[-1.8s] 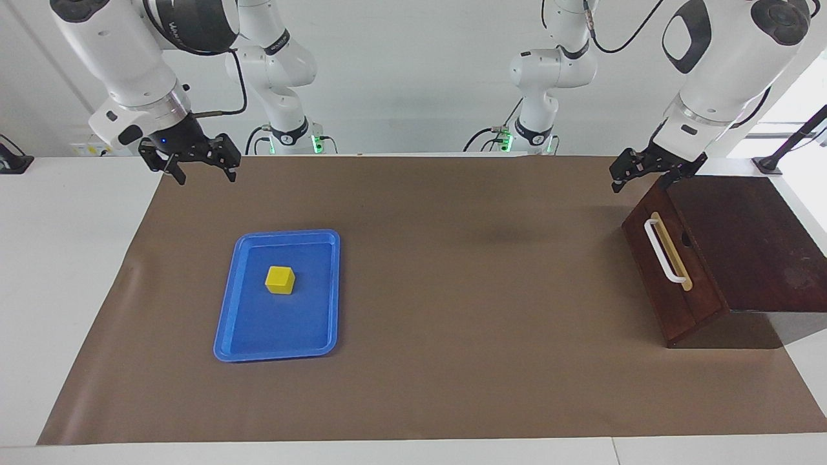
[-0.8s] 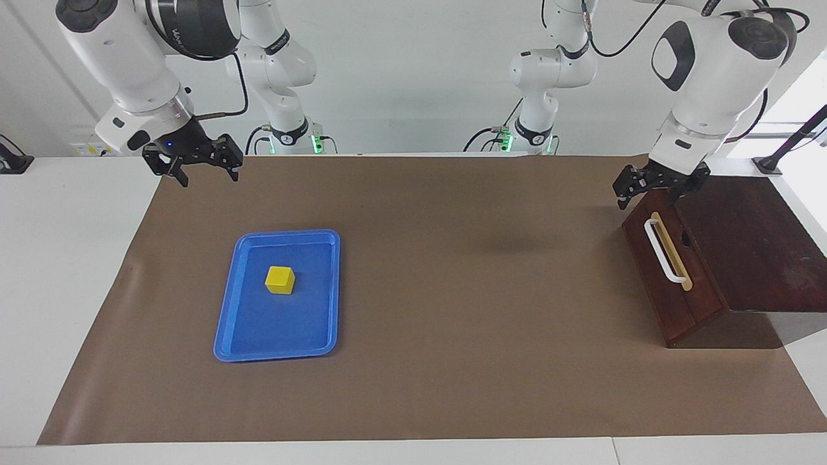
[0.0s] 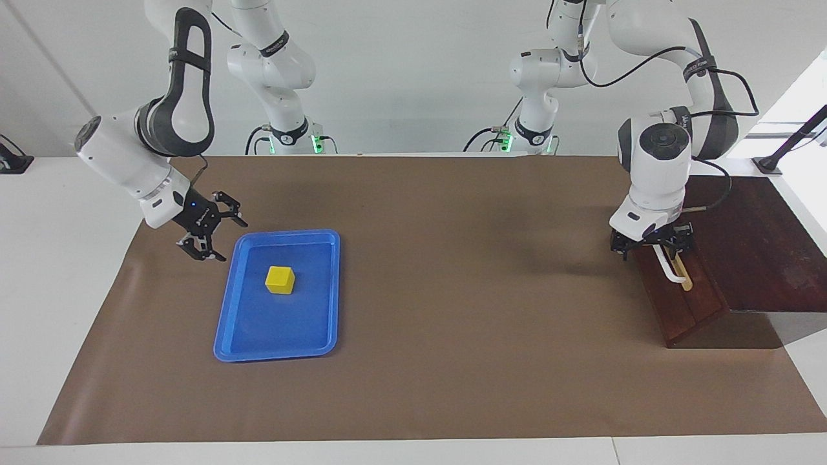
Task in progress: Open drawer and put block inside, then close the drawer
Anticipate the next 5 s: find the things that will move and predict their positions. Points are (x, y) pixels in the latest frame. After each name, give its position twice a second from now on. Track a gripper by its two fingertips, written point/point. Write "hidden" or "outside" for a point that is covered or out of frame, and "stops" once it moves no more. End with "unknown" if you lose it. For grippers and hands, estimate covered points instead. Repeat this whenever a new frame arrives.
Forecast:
yellow block: (279, 280) (279, 280) (279, 280) (279, 280) (279, 281) (280, 281) (280, 281) (323, 249) (370, 225) (413, 210) (443, 203)
wooden drawer with white handle: (724, 254) (724, 254) (701, 254) (671, 255) (660, 255) stops
robot's left gripper: (627, 258)/(670, 256) (628, 260)/(671, 260) (607, 270)/(649, 269) (569, 272)/(609, 270) (554, 271)/(593, 269) (556, 266)/(596, 263) (559, 248)/(600, 240) (562, 242)/(589, 220) (553, 244)/(558, 212) (505, 234)/(498, 202) (479, 230)/(471, 199)
robot's right gripper: (223, 258)/(243, 227) (249, 274)/(262, 243) (265, 286)/(273, 256) (268, 290)/(275, 260) (271, 292)/(278, 262) (276, 289)/(280, 271) (277, 291)/(281, 273) (318, 260)/(322, 240) (386, 227)/(387, 206) (431, 215)/(429, 196) (449, 211)/(445, 194)

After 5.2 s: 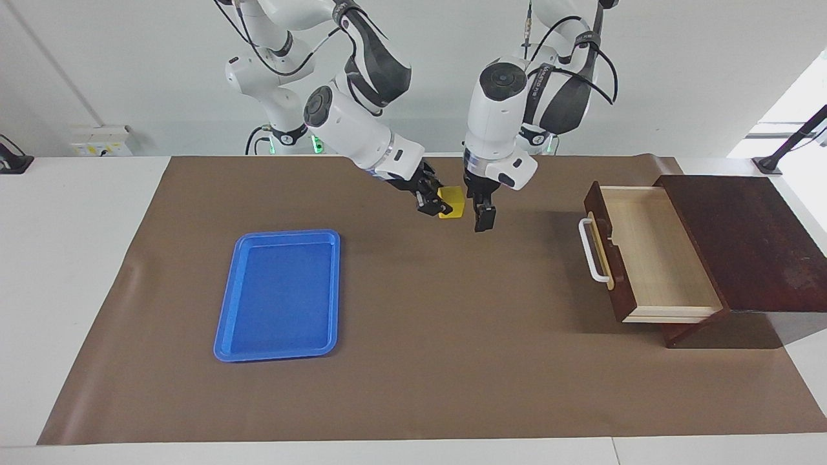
yellow block: (451, 201) (450, 204) (450, 204) (463, 205) (541, 201) (634, 216) (637, 231) stops
robot's left gripper: (472, 226)/(465, 196) (460, 220)/(455, 198) (459, 220)/(455, 202) (468, 220)/(463, 203) (572, 217)/(564, 198) (664, 228)/(653, 210) (643, 247)/(635, 229) (651, 250)/(638, 223) (601, 241)/(589, 208) (596, 255)/(584, 224) (607, 257)/(598, 226)
robot's right gripper: (449, 213)/(445, 195) (449, 213)/(445, 195) (448, 213)/(445, 196) (445, 219)/(441, 188) (409, 236)/(410, 201) (331, 252)/(344, 216) (271, 240)/(300, 207) (222, 210)/(263, 188) (180, 183)/(226, 173) (165, 164)/(214, 162) (167, 174)/(215, 172)

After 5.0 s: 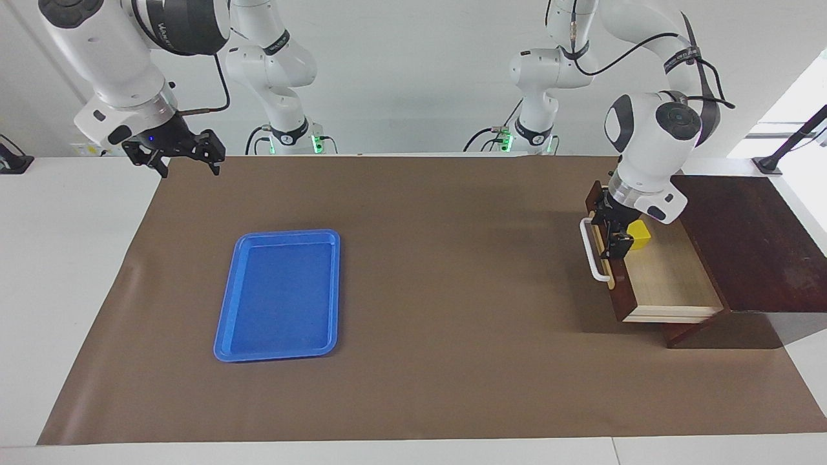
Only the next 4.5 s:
yellow block: (634, 235) (657, 234) hidden hidden hidden hidden hidden hidden hidden hidden
wooden drawer with white handle: (654, 254) (680, 254) (704, 254) (714, 254) (722, 254) stops
robot's left gripper: (606, 257)/(597, 226) (645, 255)/(631, 224) (674, 250)/(661, 219) (679, 248)/(667, 217) (652, 218)/(656, 189) (619, 196)/(651, 179) (620, 194)/(654, 180) (621, 186)/(662, 183) stops

